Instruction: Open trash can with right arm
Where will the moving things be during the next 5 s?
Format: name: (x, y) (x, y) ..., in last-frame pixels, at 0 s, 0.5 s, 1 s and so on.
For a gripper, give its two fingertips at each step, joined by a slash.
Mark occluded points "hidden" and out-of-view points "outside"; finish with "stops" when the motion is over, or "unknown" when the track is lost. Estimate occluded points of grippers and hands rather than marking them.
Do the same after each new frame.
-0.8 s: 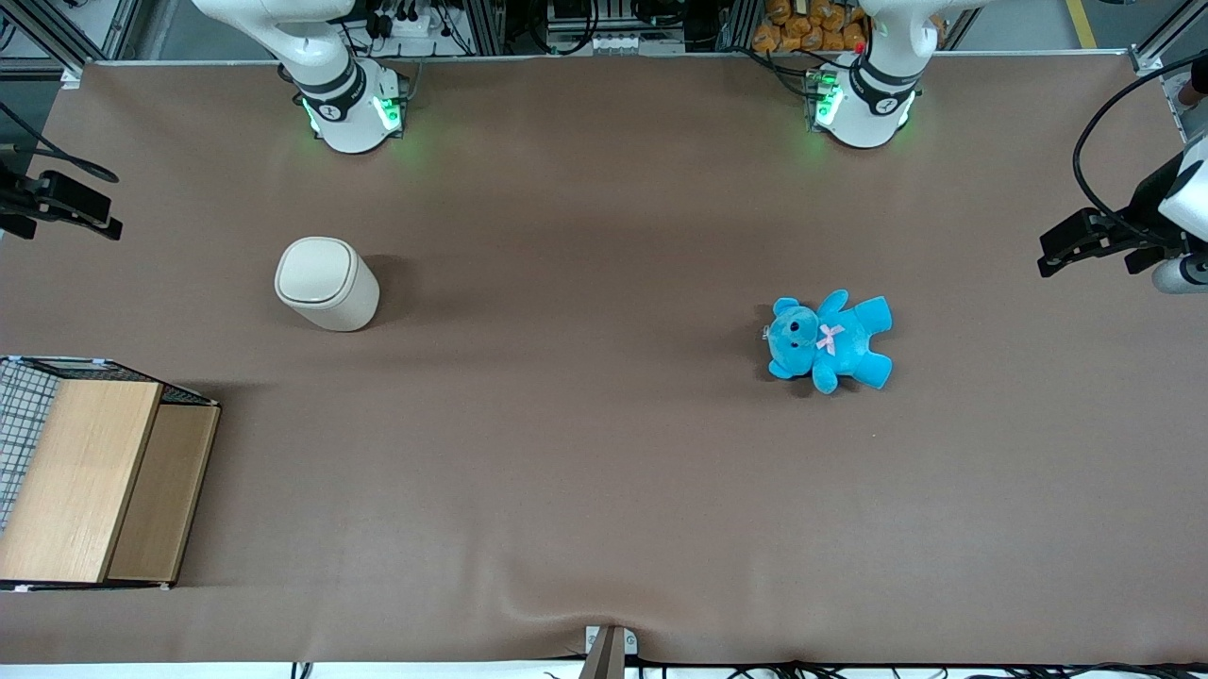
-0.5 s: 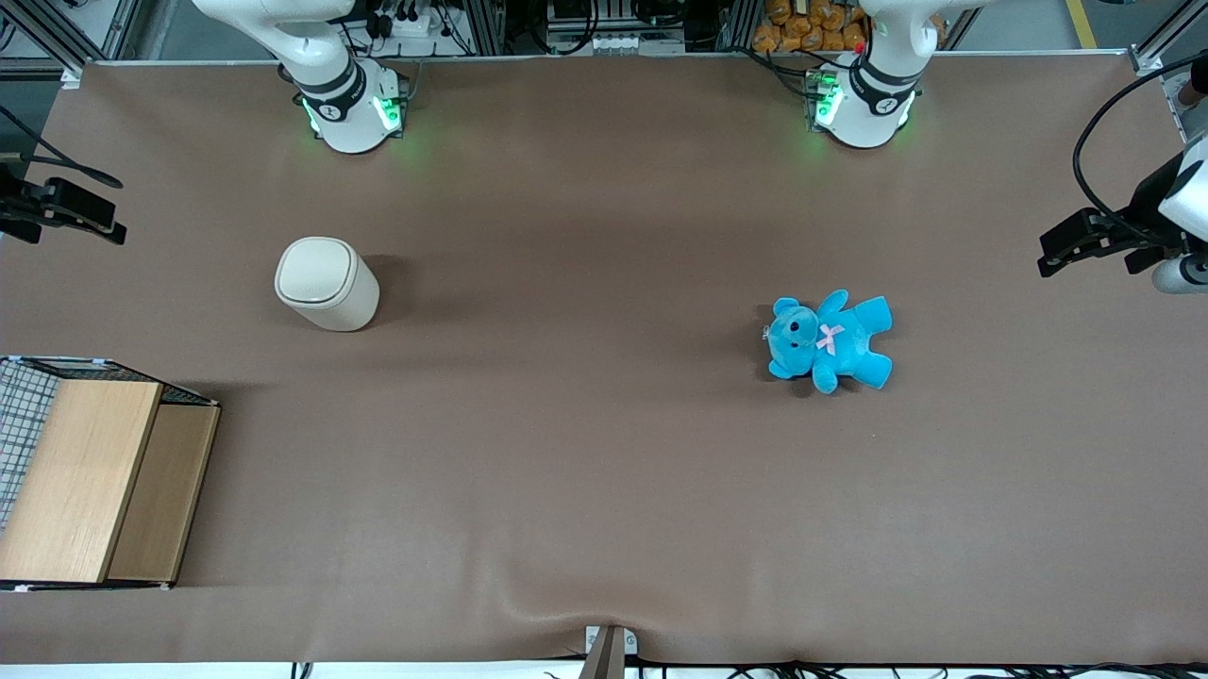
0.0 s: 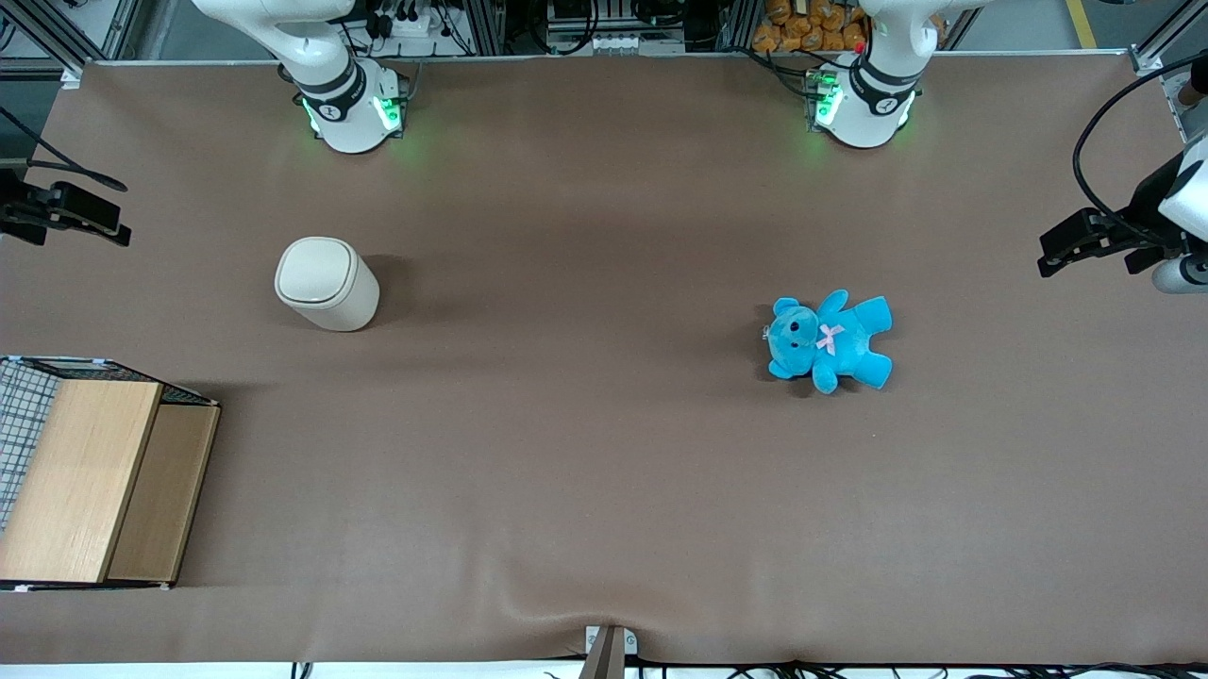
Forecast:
left gripper: (126, 243)/(130, 230) (172, 245)/(174, 231) (217, 247)/(219, 233) (261, 249)/(261, 234) (266, 243)/(267, 230) (274, 241)/(276, 228) (286, 252)/(288, 238) (293, 259)/(295, 245) (296, 260)/(298, 247) (285, 243)/(287, 232) (257, 234)/(259, 223)

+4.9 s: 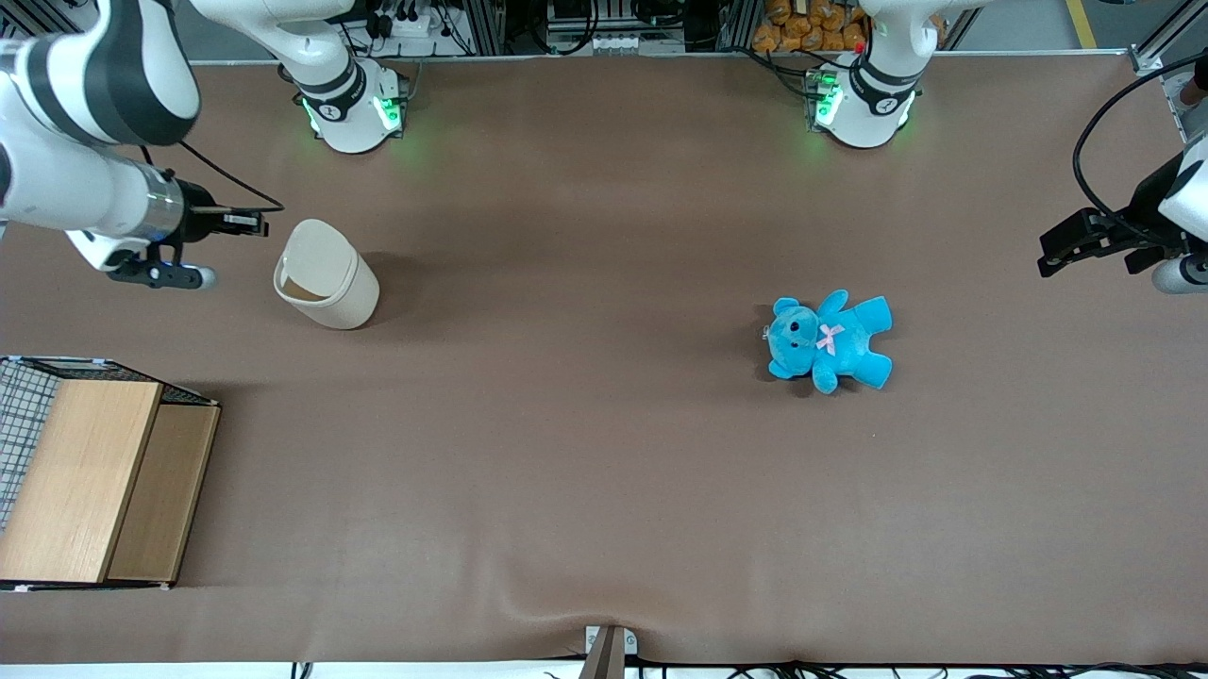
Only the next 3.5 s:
left gripper: (266, 234)/(268, 223) (223, 235)/(227, 223) (177, 238)/(183, 225) (132, 250)/(138, 236) (114, 251)/(119, 236) stops

